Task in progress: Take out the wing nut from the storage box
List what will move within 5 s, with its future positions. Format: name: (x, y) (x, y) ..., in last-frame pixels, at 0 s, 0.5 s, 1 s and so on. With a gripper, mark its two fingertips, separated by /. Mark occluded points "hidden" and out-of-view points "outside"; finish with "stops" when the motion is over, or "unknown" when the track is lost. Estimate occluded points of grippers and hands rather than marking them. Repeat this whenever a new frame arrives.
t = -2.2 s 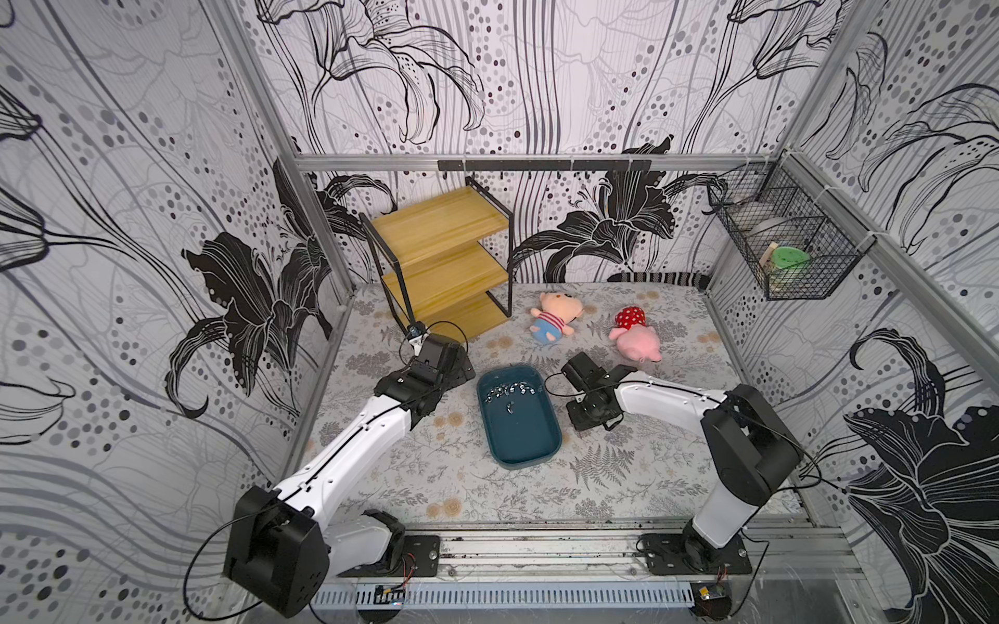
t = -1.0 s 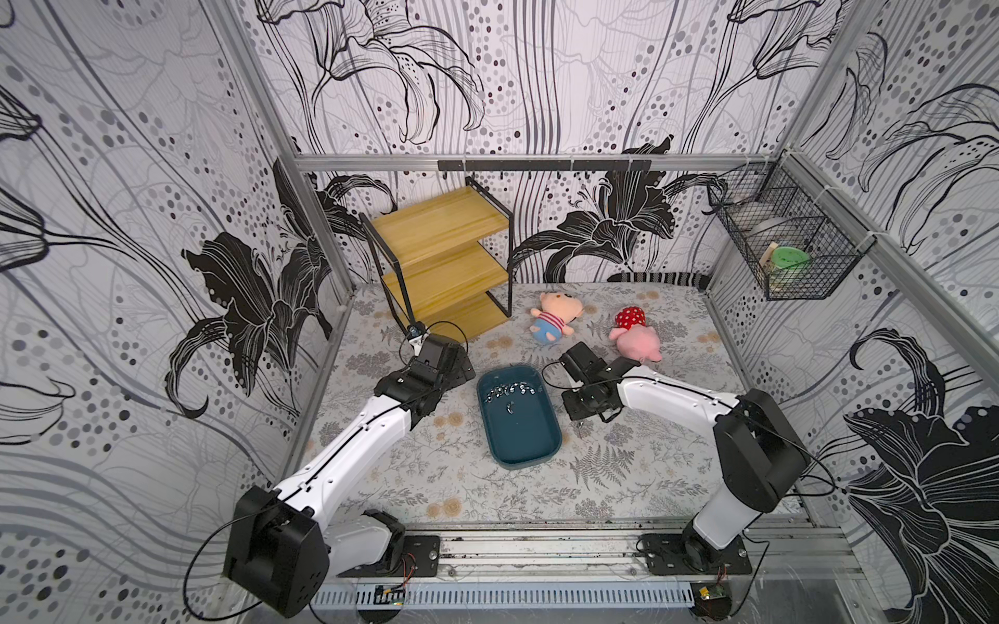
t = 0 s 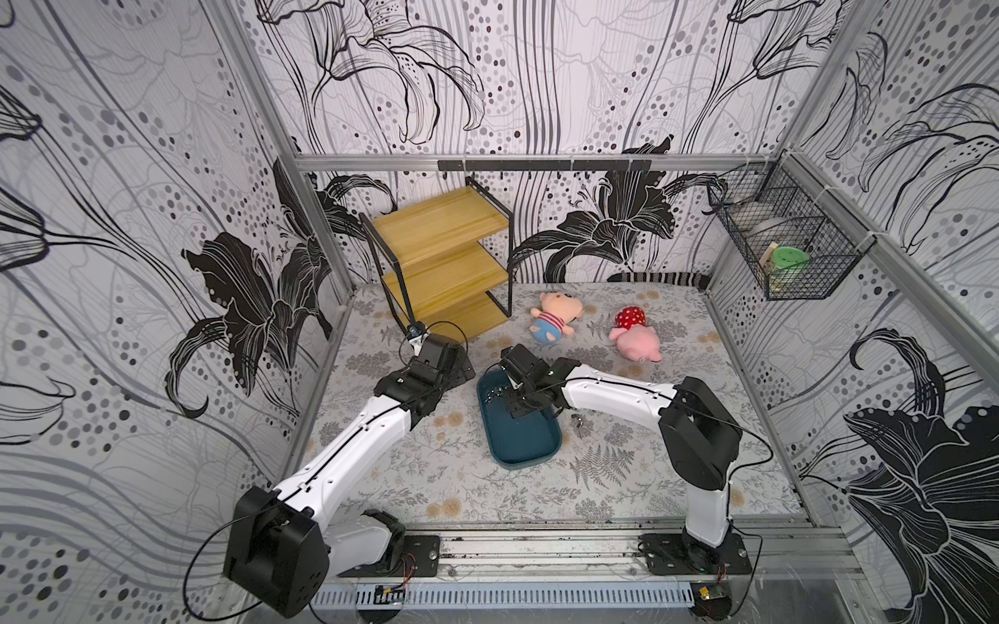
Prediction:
robot's right gripper: (511, 404)/(520, 400) (506, 406)/(516, 402) (504, 406)/(512, 403) (505, 405)/(510, 404) (508, 403)/(510, 402) (513, 390)/(516, 389) (538, 382)/(541, 381) (581, 386)/(583, 386) (591, 408)/(594, 407) (589, 419)/(592, 418) (589, 420)/(591, 419)

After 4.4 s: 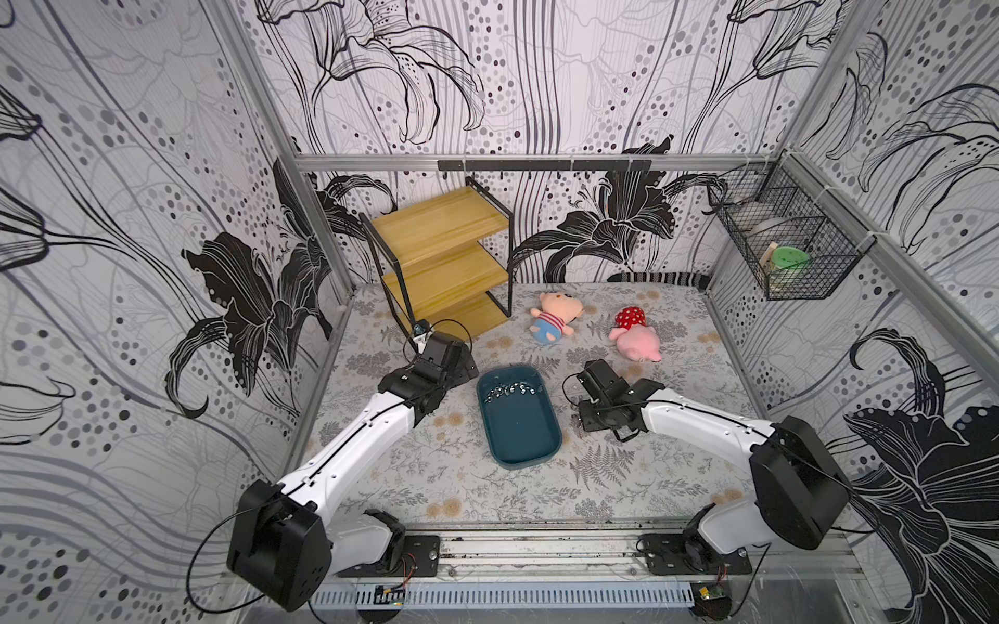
robot's right gripper: (590, 417)/(592, 417) (589, 420)/(591, 420) (586, 421)/(588, 421) (583, 421)/(590, 420) (575, 392)/(583, 391) (526, 385)/(535, 381) (514, 392)/(523, 387) stops

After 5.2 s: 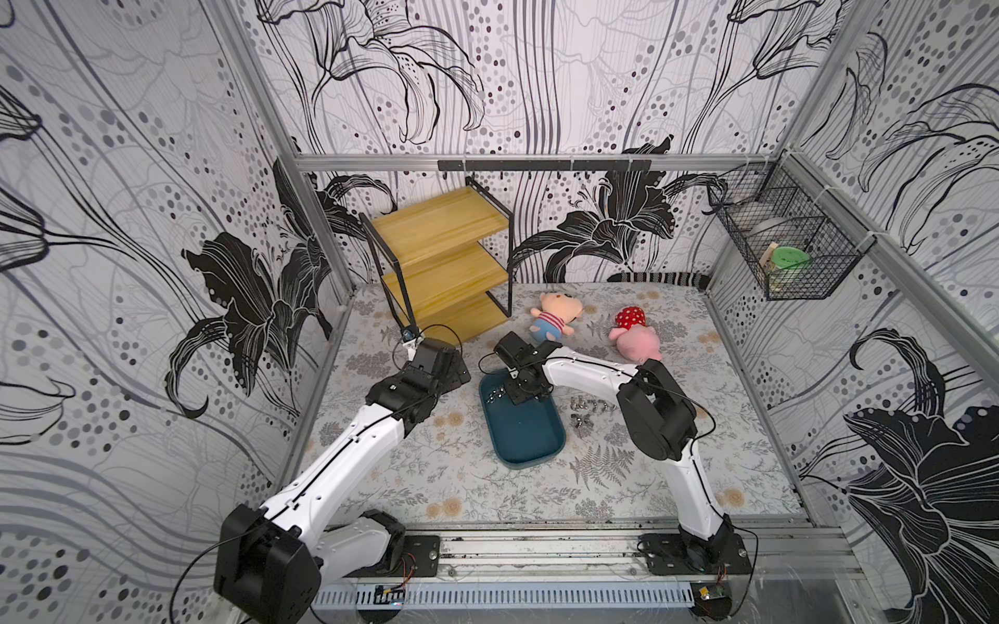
robot's right gripper: (516, 396)/(528, 389) (517, 399)/(531, 393) (529, 408)/(537, 394) (531, 412)/(535, 395) (532, 413)/(534, 397) (532, 413)/(534, 399) (533, 410)/(534, 404) (531, 408)/(533, 399) (537, 399)/(543, 389) (532, 396)/(542, 387) (523, 399)/(536, 391)

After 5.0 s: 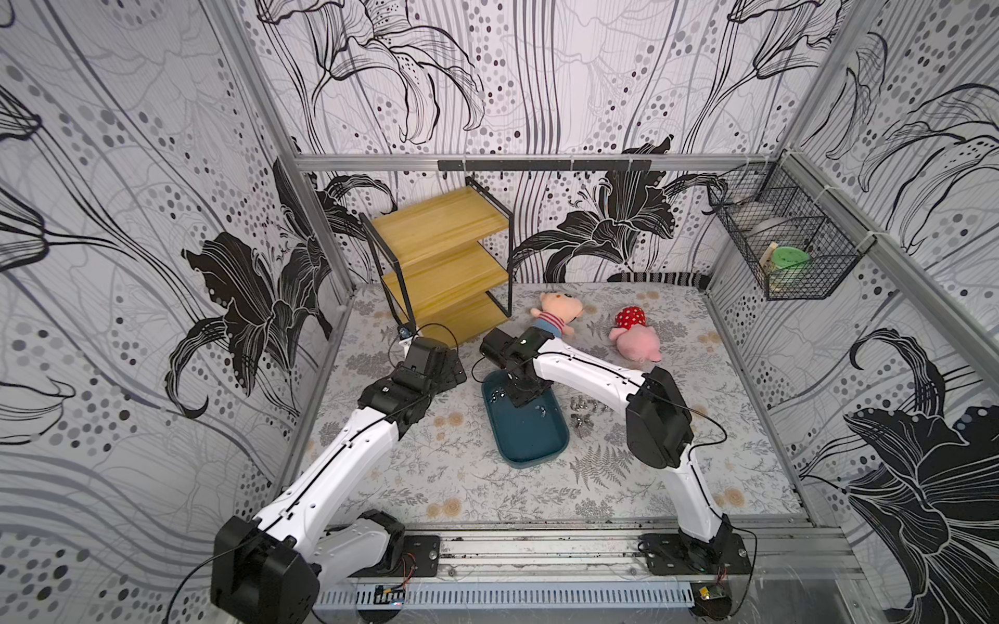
robot's right gripper: (523, 399)/(536, 391) (531, 409)/(545, 402) (532, 410)/(546, 403) (532, 414)/(544, 409) (532, 413)/(538, 410) (532, 411)/(536, 409) (530, 406)/(532, 405) (543, 388)/(545, 387) (597, 408)/(599, 407) (597, 416)/(599, 416) (598, 420)/(600, 419)

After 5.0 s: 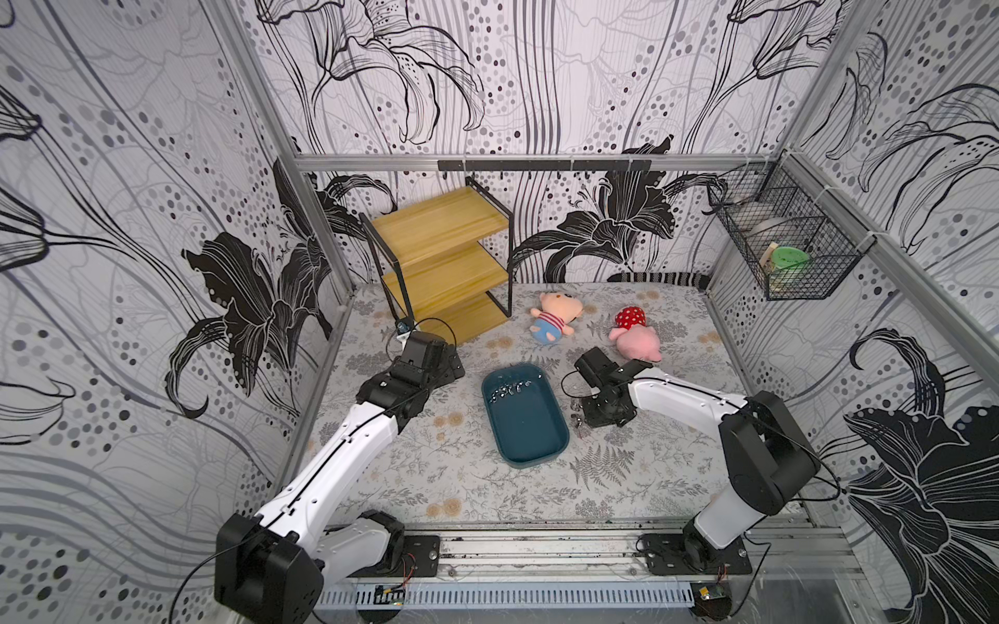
robot's right gripper: (598, 419)/(600, 419) (598, 423)/(601, 422) (596, 423)/(603, 422) (582, 396)/(593, 393) (530, 384)/(541, 380) (518, 384)/(529, 383) (516, 385)/(528, 385) (518, 383)/(529, 384) (515, 379)/(526, 381) stops

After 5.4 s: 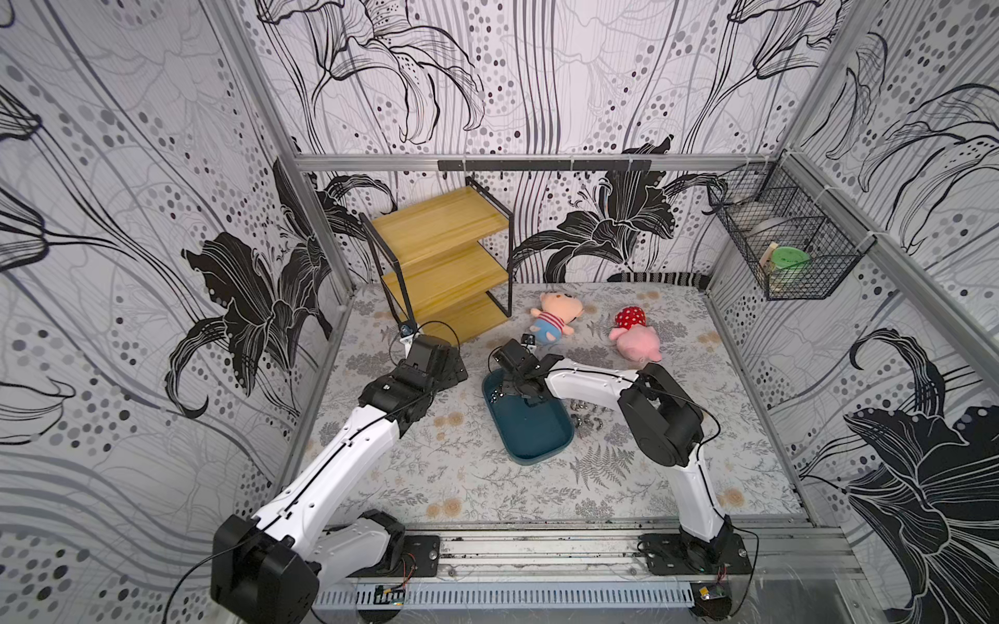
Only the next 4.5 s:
robot's right gripper: (516, 381)/(519, 382) (521, 375)/(524, 375) (557, 376)/(560, 376) (608, 408)/(611, 409) (608, 418)/(611, 419) (608, 423)/(611, 424) (605, 422)/(608, 422) (605, 421)/(613, 423) (593, 396)/(603, 397) (528, 386)/(538, 384)

